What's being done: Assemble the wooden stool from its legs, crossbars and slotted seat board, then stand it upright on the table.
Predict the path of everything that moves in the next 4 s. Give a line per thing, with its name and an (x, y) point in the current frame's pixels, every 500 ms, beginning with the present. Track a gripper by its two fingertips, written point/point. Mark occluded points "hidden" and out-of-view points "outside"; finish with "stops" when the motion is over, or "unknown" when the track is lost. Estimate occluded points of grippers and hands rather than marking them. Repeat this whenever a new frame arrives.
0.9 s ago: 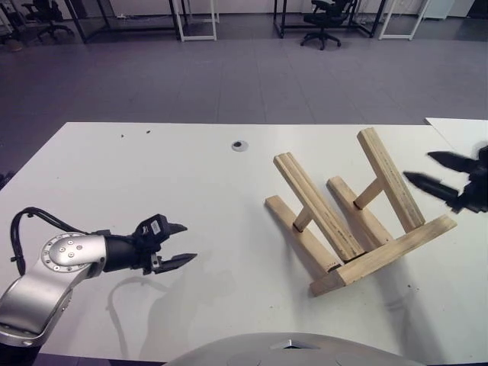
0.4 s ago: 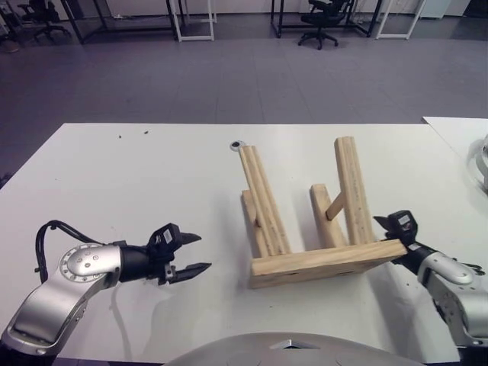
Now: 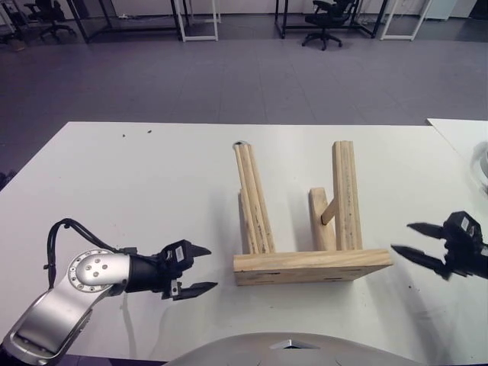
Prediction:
wooden stool: (303, 223) (310, 225) (293, 207) (280, 185) (263, 190) (263, 212) (264, 217) stops
left gripper: (212, 252)/(218, 284) (238, 254)/(242, 283) (225, 233)/(232, 258) (211, 204)/(221, 223) (187, 175)/(194, 167) (150, 131)/(158, 148) (127, 181)/(153, 181) (120, 172)/(148, 172) (94, 166)/(123, 163)
right gripper: (406, 225)/(390, 246) (358, 241)/(355, 273) (351, 222)/(346, 248) (348, 185)/(342, 204) (338, 171)/(331, 166) (369, 155)/(370, 142) (377, 158)/(352, 159) (369, 142)/(342, 146) (352, 140)/(325, 146)

